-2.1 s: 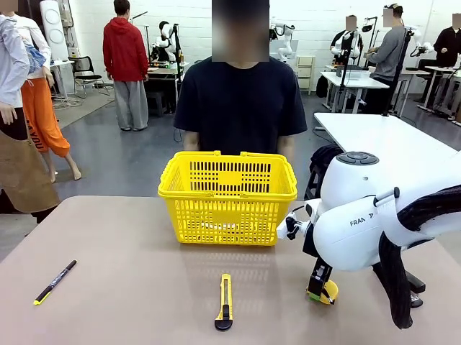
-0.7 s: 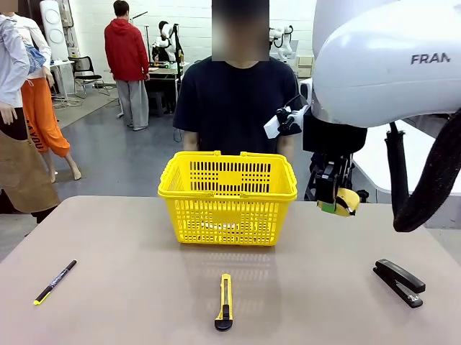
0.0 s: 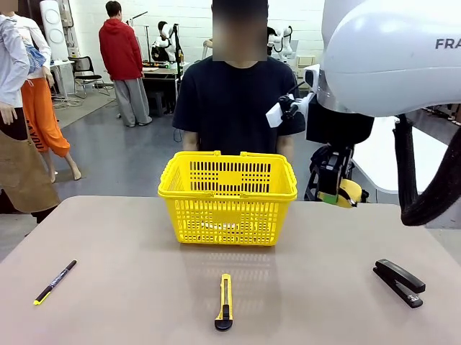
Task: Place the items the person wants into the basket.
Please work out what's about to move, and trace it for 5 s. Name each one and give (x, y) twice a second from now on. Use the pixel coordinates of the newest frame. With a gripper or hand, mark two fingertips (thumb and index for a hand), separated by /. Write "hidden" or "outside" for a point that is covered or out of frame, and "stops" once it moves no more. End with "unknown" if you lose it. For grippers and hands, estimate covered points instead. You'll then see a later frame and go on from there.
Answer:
yellow tape measure: (343, 193) (243, 164) (240, 175) (238, 184) (238, 189) (238, 194) (238, 200) (238, 206) (236, 228) stops
robot's right gripper: (337, 180)/(328, 199) (240, 153)/(240, 168) (230, 177)/(236, 188) (230, 177)/(235, 188) (231, 180)/(236, 190) (234, 187)/(238, 197) (235, 202)/(240, 210) (234, 204)/(240, 213) (233, 199)/(240, 210) (240, 164)/(247, 177) (299, 162)/(308, 184)

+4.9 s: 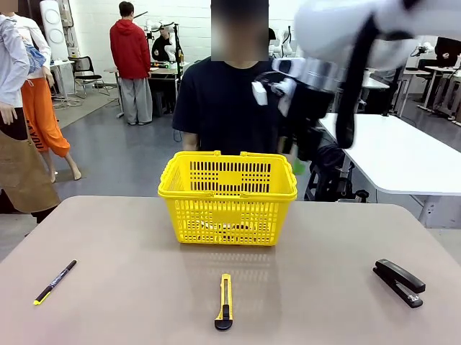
hand on the left: outside outside outside outside outside outside outside outside outside (189, 98)/(186, 103) (215, 160)/(213, 181)
robot's right gripper: (285, 154)/(294, 173) (324, 197)/(332, 228) (319, 196)/(325, 224) (318, 196)/(323, 224) (348, 175)/(352, 202) outside outside outside outside outside outside

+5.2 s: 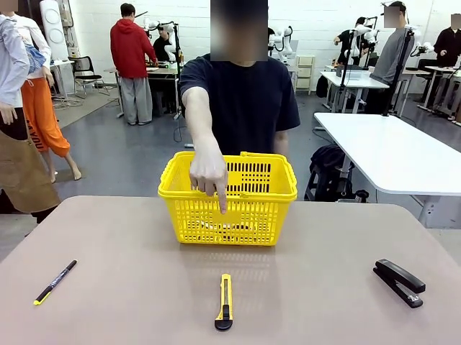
robot's left gripper: outside outside outside outside (41, 159)/(57, 139) (101, 222)/(91, 199) (104, 224)/(93, 202) (104, 223)/(94, 202) (188, 228)/(161, 208) (236, 255)/(196, 239) (253, 252)/(211, 244)

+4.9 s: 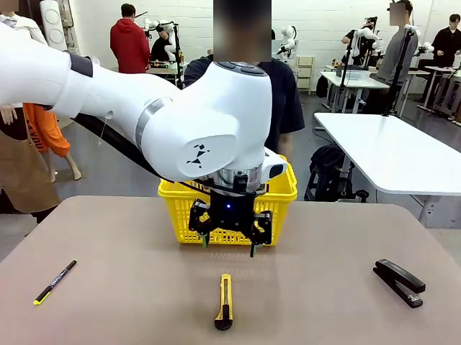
yellow and black utility knife: (225, 303) (225, 303) (225, 303) (225, 303) (225, 303) (225, 303) (226, 303) (227, 303) (230, 303) (233, 300) (237, 258)
robot's left gripper: (251, 253)/(208, 244) (255, 255)/(213, 249) (255, 254)/(213, 248) (253, 275)/(212, 268) (248, 290)/(208, 286) (247, 295)/(208, 292) (239, 302)/(219, 301) (239, 302)/(226, 301) (238, 303)/(227, 302) (240, 300)/(229, 299) (247, 253)/(234, 249)

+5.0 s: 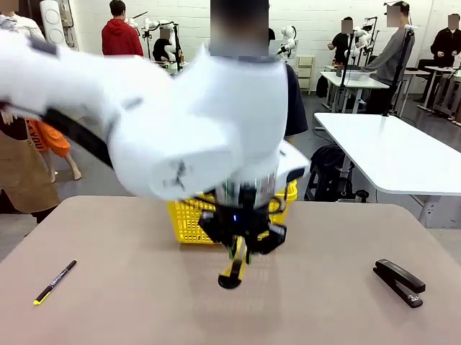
yellow and black utility knife: (237, 258) (228, 229) (229, 229) (203, 200) (189, 178) (195, 173) (200, 172) (203, 172) (208, 177) (213, 194) (215, 210)
robot's left gripper: (247, 253)/(234, 249) (240, 227)/(225, 223) (240, 227)/(225, 224) (227, 197)/(215, 193) (190, 181)/(183, 175) (202, 175)/(196, 170) (206, 176)/(199, 170) (203, 176)/(199, 170) (208, 178)/(206, 173) (213, 199)/(212, 193) (215, 208)/(214, 202)

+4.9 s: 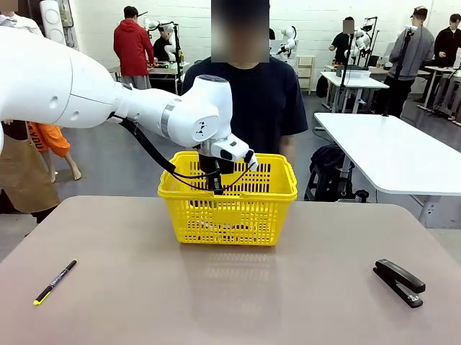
yellow and black utility knife: (215, 203) (214, 235) stops
robot's left gripper: (215, 207)/(214, 202) (218, 212)/(213, 194) (217, 212)/(213, 195) (218, 209)/(213, 191) (213, 174)/(207, 154) (182, 168)/(171, 143) (160, 184)/(149, 156) (159, 183)/(148, 154) (131, 133)/(127, 114) outside outside

